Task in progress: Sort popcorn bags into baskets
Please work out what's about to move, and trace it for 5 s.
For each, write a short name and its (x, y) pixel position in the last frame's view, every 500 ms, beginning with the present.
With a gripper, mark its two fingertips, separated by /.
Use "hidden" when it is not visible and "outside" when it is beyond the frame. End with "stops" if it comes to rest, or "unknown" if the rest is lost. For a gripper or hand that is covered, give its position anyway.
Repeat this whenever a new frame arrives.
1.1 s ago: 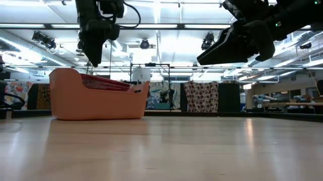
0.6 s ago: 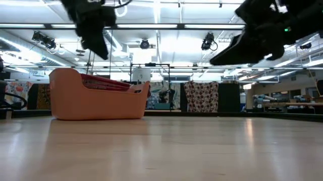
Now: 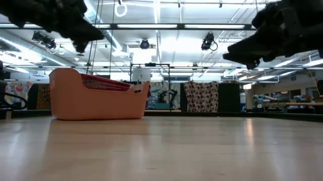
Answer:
robot's left gripper: (106, 36)/(105, 33) (94, 31)/(93, 31) (91, 49)/(91, 49) (93, 52)/(93, 52) (94, 46)/(94, 46) stops
robot's right gripper: (226, 48)/(222, 55) (236, 46)/(232, 53) (234, 40)/(232, 45) (232, 43)/(232, 48) stops

